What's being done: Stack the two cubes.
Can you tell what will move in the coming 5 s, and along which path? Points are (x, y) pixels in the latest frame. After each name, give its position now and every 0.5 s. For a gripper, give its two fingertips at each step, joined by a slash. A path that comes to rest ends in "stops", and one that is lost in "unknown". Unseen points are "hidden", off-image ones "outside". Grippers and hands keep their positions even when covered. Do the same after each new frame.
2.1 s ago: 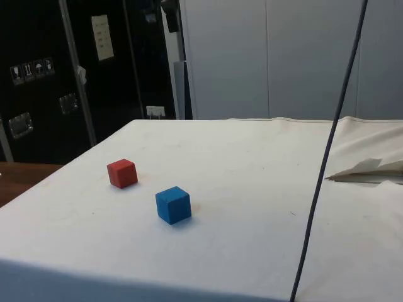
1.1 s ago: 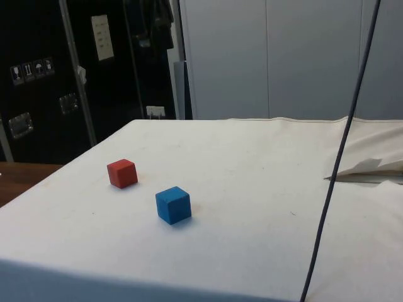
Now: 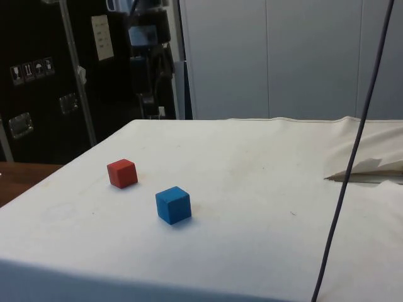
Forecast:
black two-finger gripper: (152, 115)/(167, 94) (153, 135)/(166, 115) (155, 145)/(164, 126) (157, 159)/(162, 140) (159, 181)/(161, 162) (167, 193)/(159, 173) (178, 204)/(164, 184) (187, 210)/(169, 191) (188, 210)/(169, 192) (184, 211)/(170, 196) (180, 207)/(166, 194)

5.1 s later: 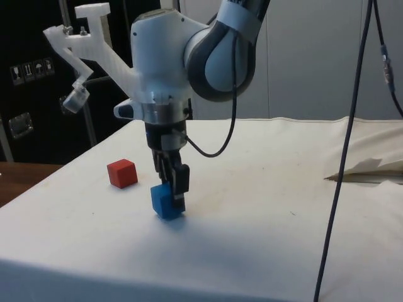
blue cube: (167, 199) (160, 183) (153, 166) (146, 155) (134, 146) (122, 138) (112, 134) (105, 133) (109, 135) (112, 138) (115, 143)
black two-finger gripper: (179, 206)/(166, 193) (171, 190)/(160, 177) (163, 173)/(154, 161) (155, 163)/(148, 150) (142, 155)/(138, 142) (129, 146)/(127, 135) (117, 142)/(118, 131) (109, 141)/(112, 130) (113, 142)/(117, 132) (116, 144)/(121, 135) (118, 149)/(124, 140)

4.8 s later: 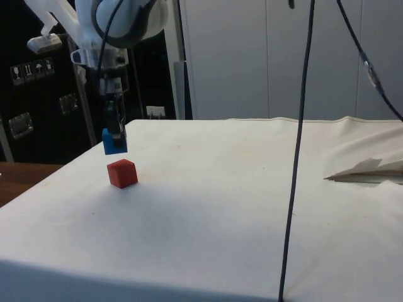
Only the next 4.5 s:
blue cube: (115, 141) (116, 146) (116, 151) (117, 155) stops
black two-finger gripper: (118, 147)/(123, 138) (119, 152)/(124, 143) (120, 158)/(125, 148) (120, 162)/(126, 152) (121, 161)/(127, 151) (121, 160)/(127, 149) (119, 156)/(126, 142) (114, 138)/(122, 125) (109, 116)/(117, 104) (106, 101)/(115, 90)

